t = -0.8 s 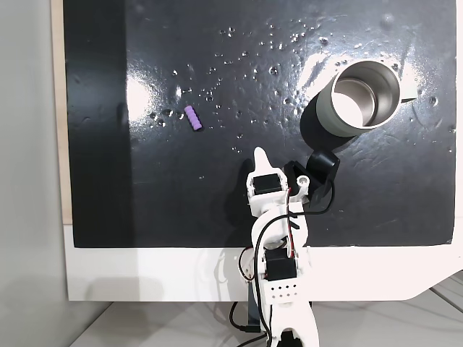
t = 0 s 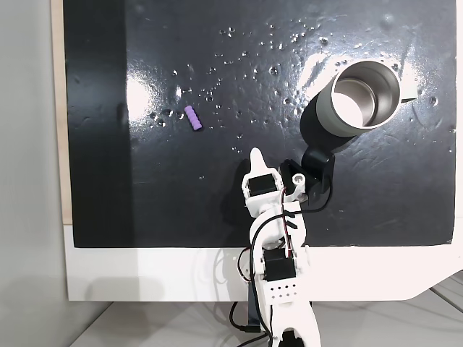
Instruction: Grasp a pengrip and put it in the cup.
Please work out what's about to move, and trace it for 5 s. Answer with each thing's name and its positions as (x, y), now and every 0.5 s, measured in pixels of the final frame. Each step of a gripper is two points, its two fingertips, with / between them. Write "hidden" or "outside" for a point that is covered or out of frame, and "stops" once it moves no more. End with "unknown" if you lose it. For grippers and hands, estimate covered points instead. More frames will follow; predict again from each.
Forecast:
gripper: (262, 148)/(262, 148) (259, 146)/(259, 146) (243, 116)/(243, 116) (211, 107)/(211, 107) (201, 106)/(201, 106) (202, 106)/(186, 109) (207, 112)/(184, 120) (201, 113)/(187, 118) (210, 112)/(209, 113) (258, 101)/(257, 101) (330, 80)/(329, 79)

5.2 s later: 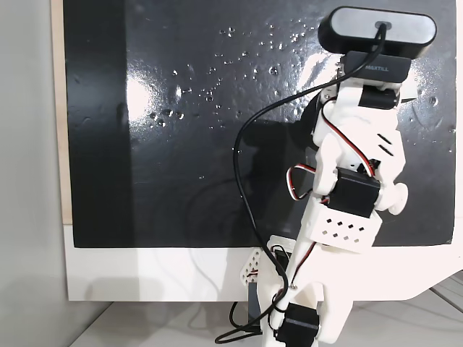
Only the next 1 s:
gripper: (360, 73)/(358, 73) (393, 76)/(392, 76) (395, 78)/(348, 70)

